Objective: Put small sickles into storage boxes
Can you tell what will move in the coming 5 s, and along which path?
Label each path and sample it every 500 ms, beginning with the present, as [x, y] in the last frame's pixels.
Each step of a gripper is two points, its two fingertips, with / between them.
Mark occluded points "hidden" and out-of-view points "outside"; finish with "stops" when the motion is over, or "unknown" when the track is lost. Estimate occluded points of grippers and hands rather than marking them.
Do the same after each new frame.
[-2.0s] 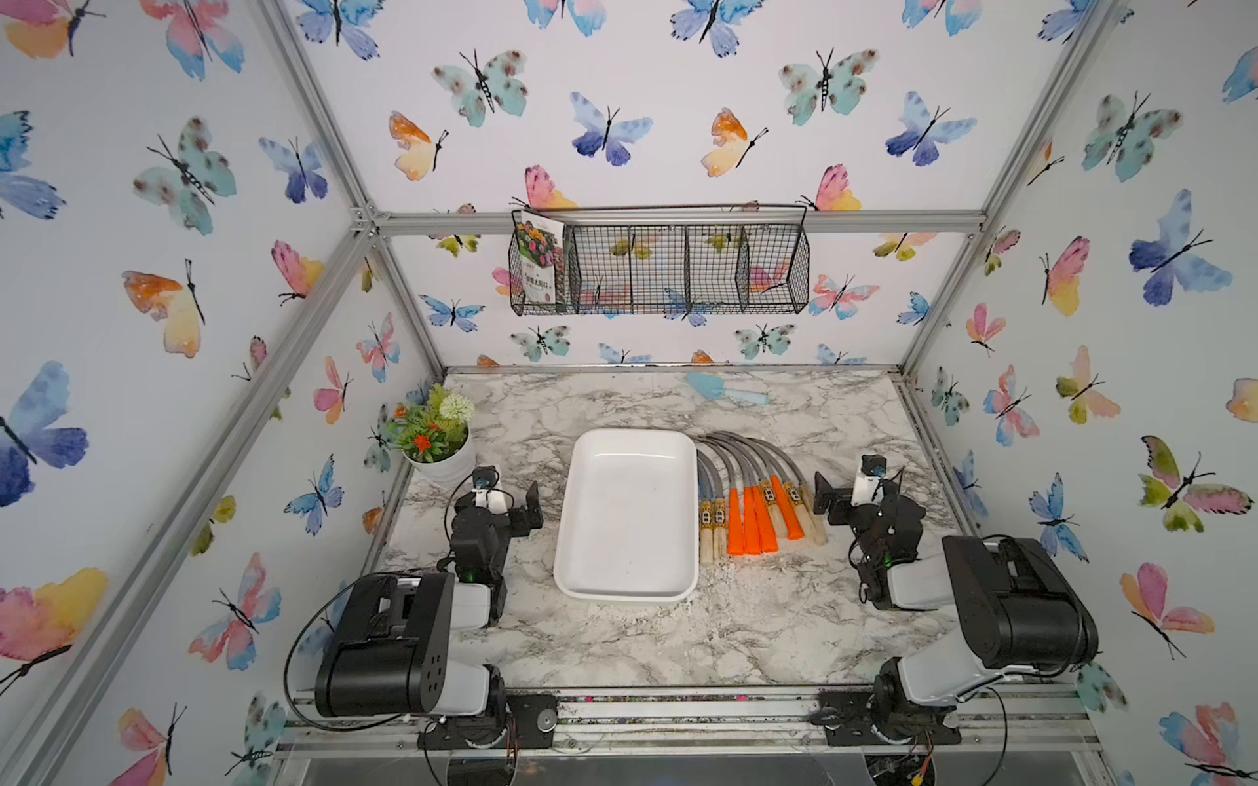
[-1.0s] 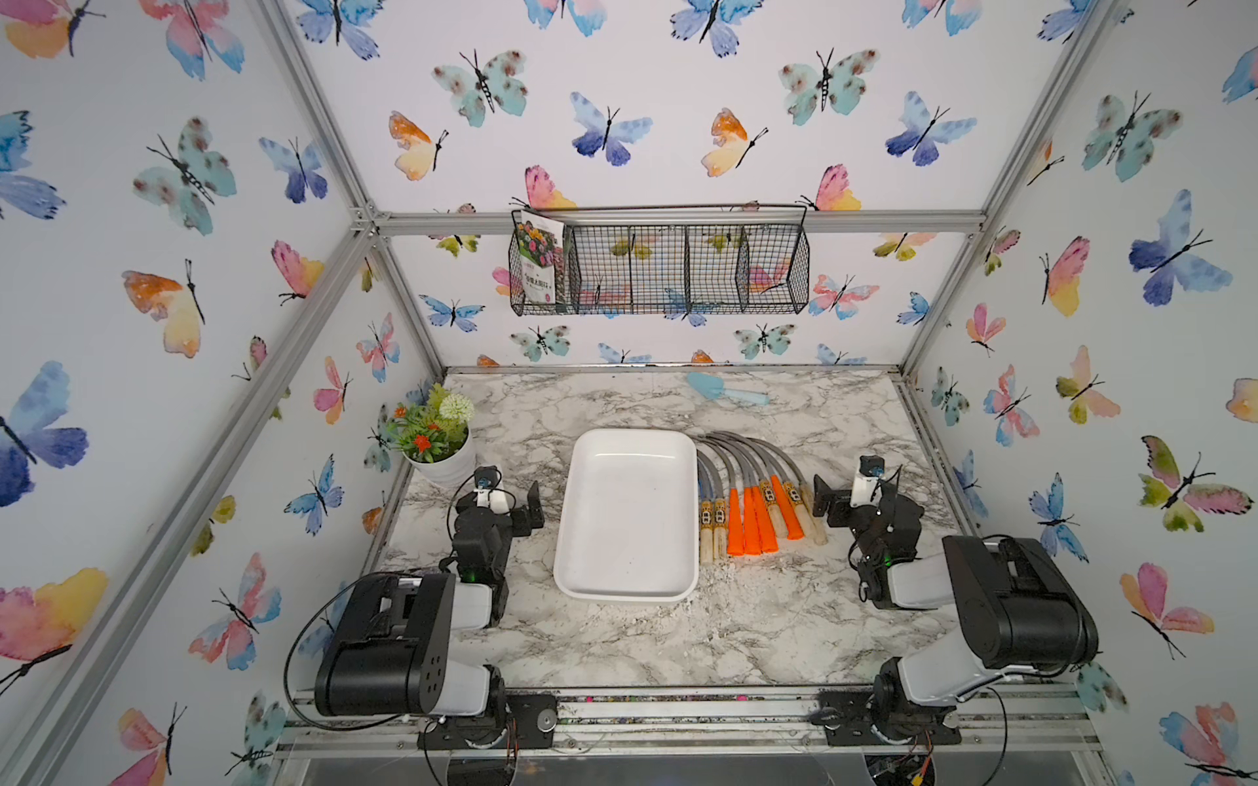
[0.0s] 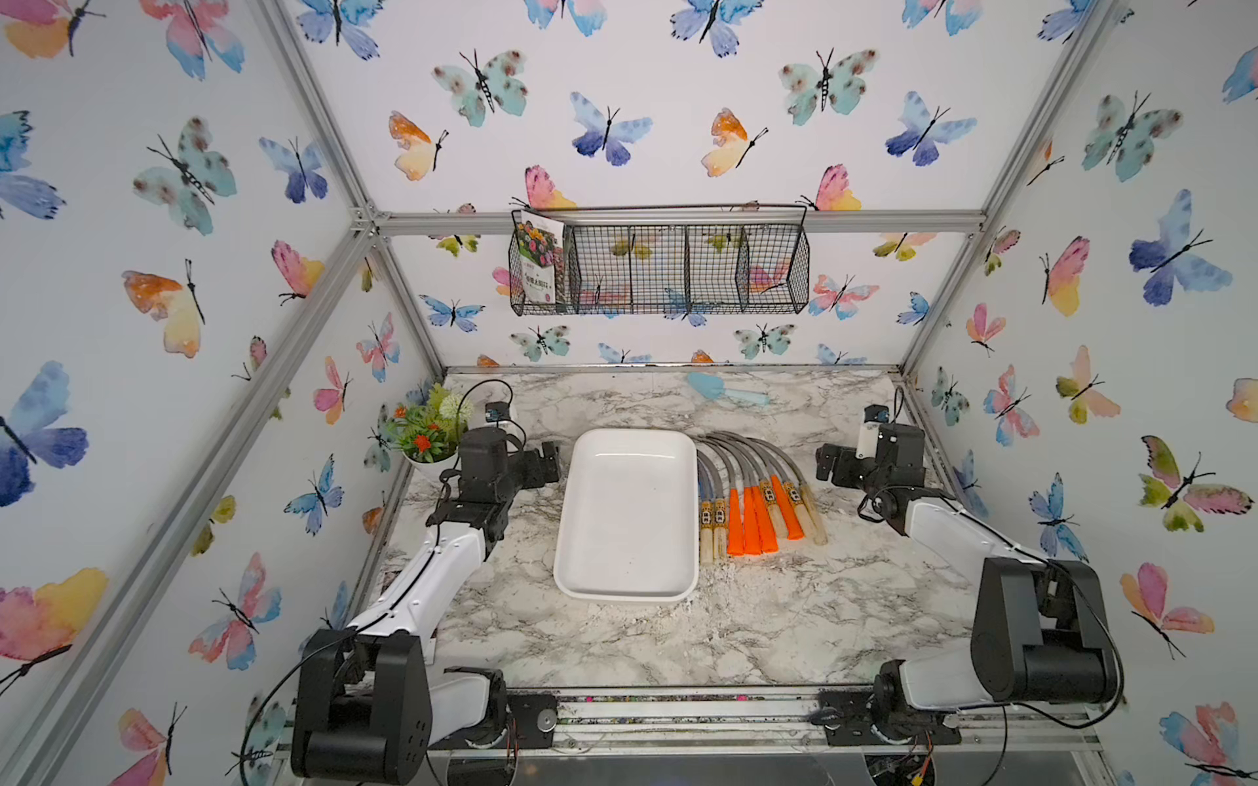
wooden-handled sickle: [792, 483] [792, 483] [792, 483] [792, 483] [792, 483] [794, 483] [804, 479] [808, 476] [814, 472] [801, 456] [764, 445]
robot's left gripper: [507, 451]/[557, 445] [577, 467]/[627, 469] [657, 514]/[705, 530] [674, 518]/[722, 537] [675, 518]/[723, 537] [672, 524]/[720, 543] [671, 523]/[718, 542] [666, 522]/[715, 540] [665, 517]/[714, 536] [657, 515]/[707, 534] [640, 508]/[692, 525]
robot's right gripper: [821, 450]/[866, 457] [818, 477]/[862, 491] [817, 486]/[861, 500] [818, 479]/[848, 487] [800, 490]/[826, 495] [803, 493]/[821, 497] [811, 492]/[819, 494] [818, 488]/[827, 490] [822, 487]/[831, 489] [811, 467]/[820, 468] [762, 458]/[772, 459]

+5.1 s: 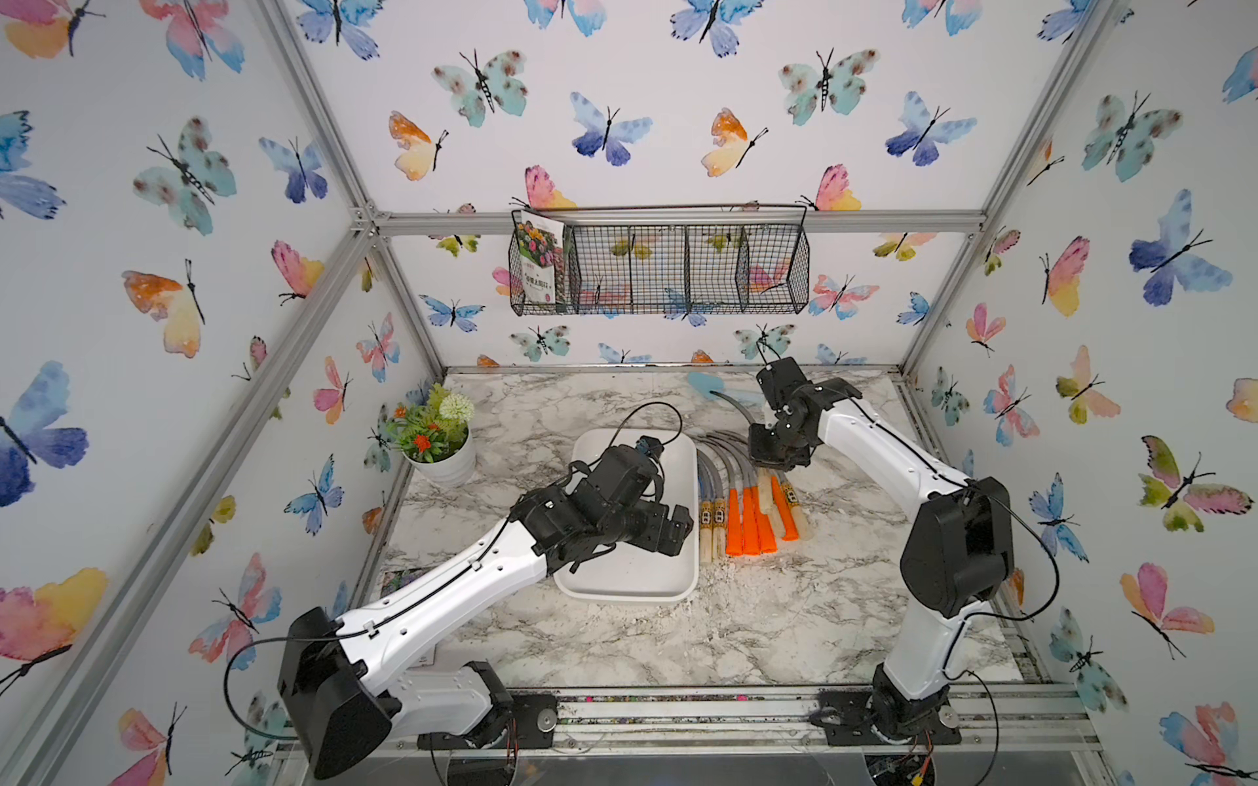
wooden-handled sickle: [759, 444] [707, 461] [666, 488] [644, 504] [631, 515] stops
robot's left gripper: [636, 506]/[688, 524] [603, 515]/[658, 528] [587, 518]/[644, 529] [581, 522]/[638, 531] [574, 519]/[632, 528] [585, 509]/[643, 521] [615, 503]/[670, 519] [642, 505]/[693, 524] [648, 534]/[695, 553] stops
robot's right gripper: [756, 459]/[765, 461] [699, 479]/[709, 480] [660, 504]/[669, 505] [649, 517]/[661, 518] [617, 501]/[661, 504] [622, 485]/[667, 482] [653, 483]/[700, 475] [703, 497]/[749, 493] [732, 533]/[757, 531] [743, 539]/[760, 537] [743, 539]/[759, 538]

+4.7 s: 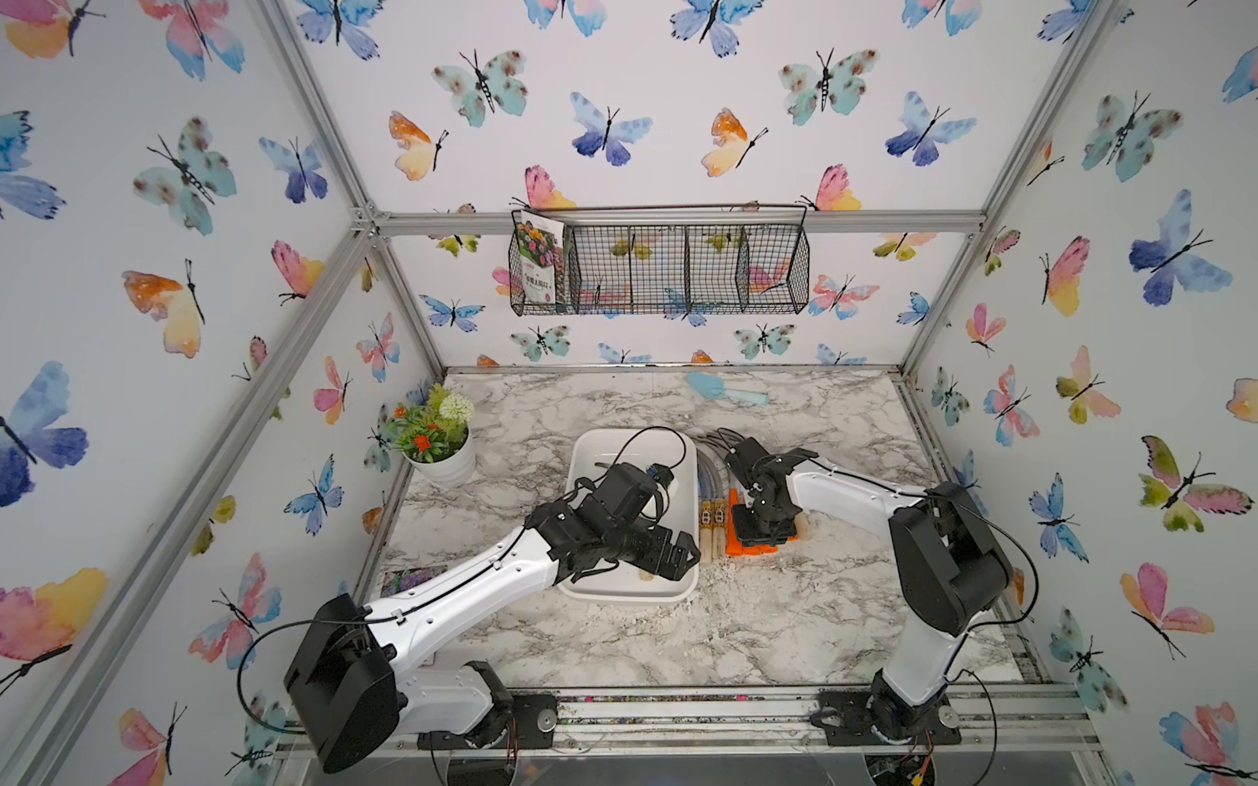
orange-handled sickle: [741, 493] [740, 493] [739, 487] [740, 476] [739, 465] [730, 455] [690, 468] [660, 494] [652, 509] stops
robot's left gripper: [650, 537]/[697, 556] [650, 538]/[697, 556] [650, 539]/[697, 557] [654, 519]/[702, 539] [648, 517]/[697, 537] [633, 514]/[684, 532] [610, 522]/[663, 537] [595, 527]/[649, 541] [592, 530]/[646, 544] [596, 526]/[650, 539] [605, 505]/[660, 520]
robot's right gripper: [745, 538]/[761, 537] [744, 539]/[758, 538] [746, 537]/[759, 537] [748, 515]/[761, 514] [751, 514]/[765, 514] [735, 506]/[749, 505] [695, 520]/[709, 519] [667, 543]/[681, 542] [661, 558]/[675, 556] [651, 558]/[673, 555] [643, 540]/[665, 538]

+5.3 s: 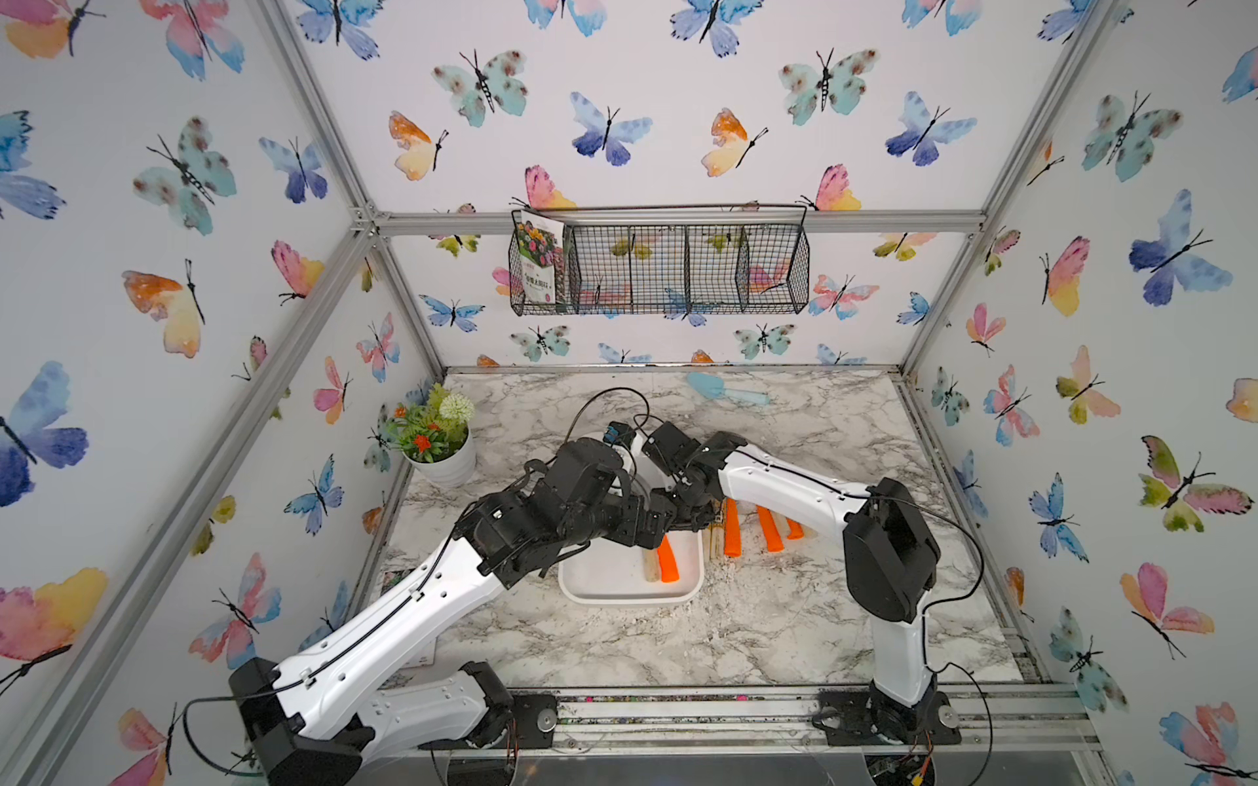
wooden-handled sickle: [763, 483] [763, 483] [763, 483] [763, 483] [763, 483] [763, 483] [761, 480] [761, 479] [761, 472] [762, 463] [752, 452]
robot's left gripper: [617, 494]/[672, 510] [638, 492]/[691, 510] [656, 494]/[707, 513] [668, 498]/[717, 517] [677, 498]/[725, 517] [678, 500]/[725, 520] [678, 501]/[725, 520] [677, 501]/[725, 520] [676, 504]/[723, 523] [671, 507]/[718, 525] [654, 520]/[703, 536]
robot's right gripper: [654, 524]/[676, 523] [686, 497]/[706, 498] [727, 509]/[746, 510] [758, 509]/[777, 511] [766, 510]/[783, 512] [767, 508]/[781, 509] [766, 511]/[781, 512] [769, 511]/[779, 511] [768, 505]/[778, 505] [768, 500]/[778, 500] [756, 492]/[766, 493]

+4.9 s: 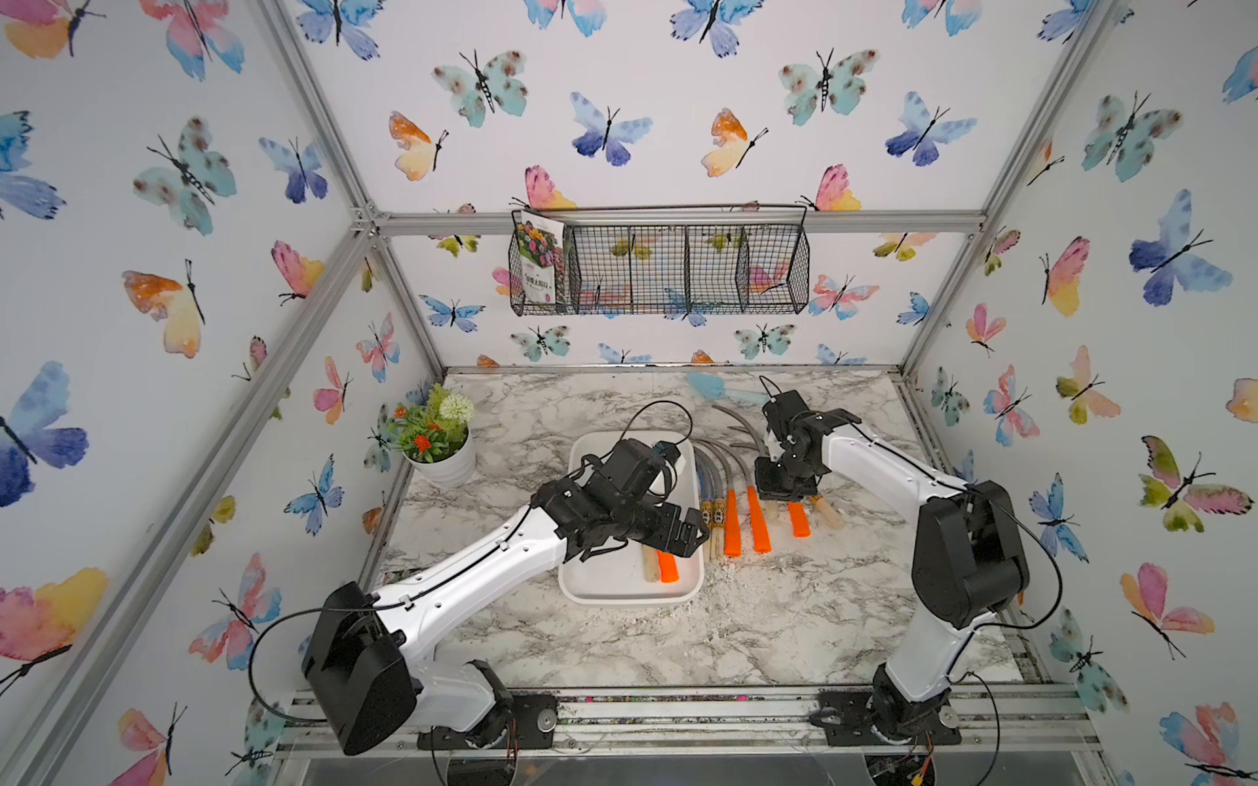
wooden-handled sickle: [759, 454] [733, 446] [687, 458] [666, 481] [658, 502] [658, 511] [662, 514] [662, 515] [662, 515] [658, 512] [644, 500]
robot's left gripper: [659, 518]/[707, 534] [641, 525]/[690, 541] [619, 531]/[670, 545] [595, 540]/[648, 551] [586, 541]/[639, 551] [586, 541]/[640, 550] [593, 526]/[648, 534] [566, 526]/[620, 521] [552, 542]/[602, 526] [551, 519]/[598, 503] [550, 491]/[594, 475]
robot's right gripper: [761, 493]/[771, 494] [736, 483]/[747, 484] [693, 492]/[704, 491] [668, 516]/[679, 515] [671, 537]/[681, 535] [662, 542]/[680, 539] [646, 530]/[683, 524] [651, 519]/[699, 511] [663, 525]/[711, 517] [653, 525]/[698, 517] [625, 492]/[668, 486]

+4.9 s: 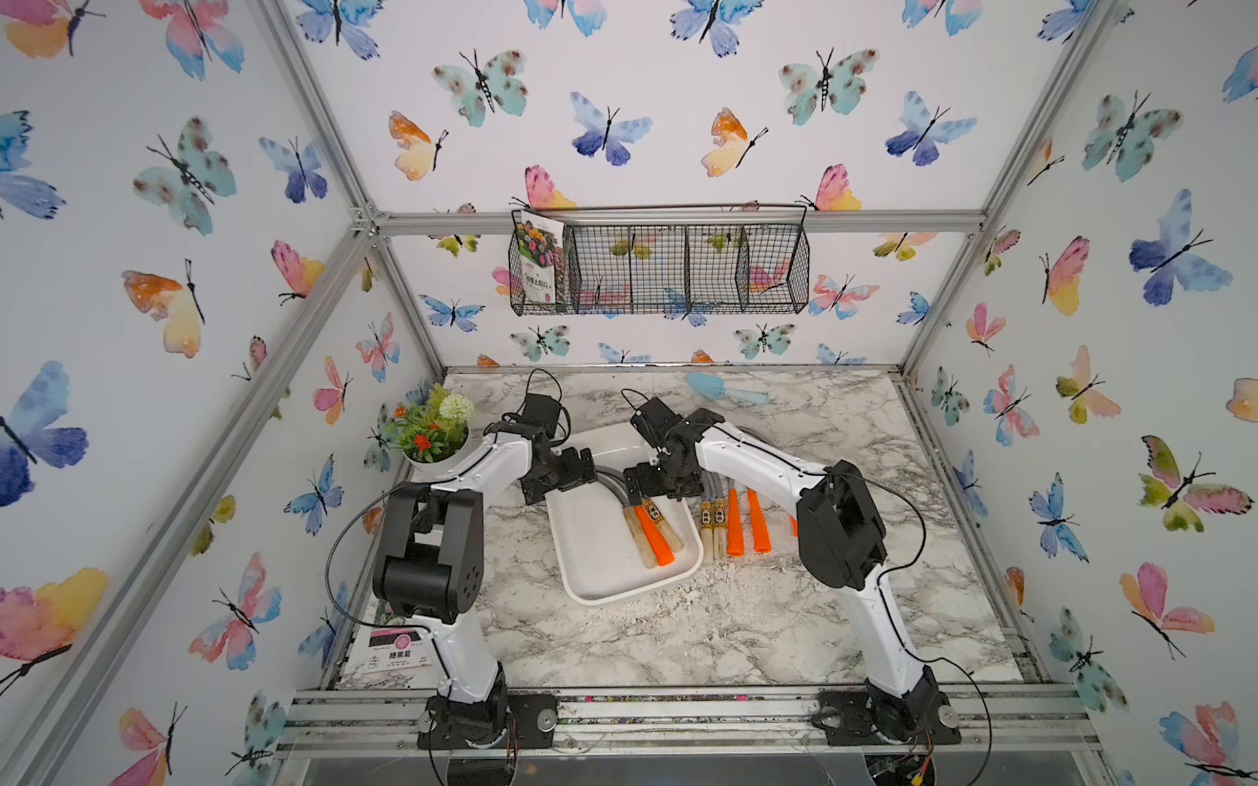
robot's left gripper: [551, 494]/[595, 478] [553, 465]/[594, 448] [550, 463]/[591, 446] [529, 472]/[575, 456] [548, 486]/[599, 477] [589, 511]/[644, 507] [627, 542]/[682, 544] [661, 534]/[691, 536] [677, 528]/[701, 531] [688, 535]/[712, 540] [690, 542]/[712, 546]
robot's right gripper: [628, 496]/[671, 490] [620, 480]/[661, 476] [635, 476]/[677, 474] [653, 471]/[697, 467] [678, 489]/[723, 485] [700, 502]/[747, 500] [719, 519]/[767, 520] [732, 531]/[781, 534] [743, 537]/[793, 543] [757, 534]/[807, 545] [764, 536]/[815, 548]

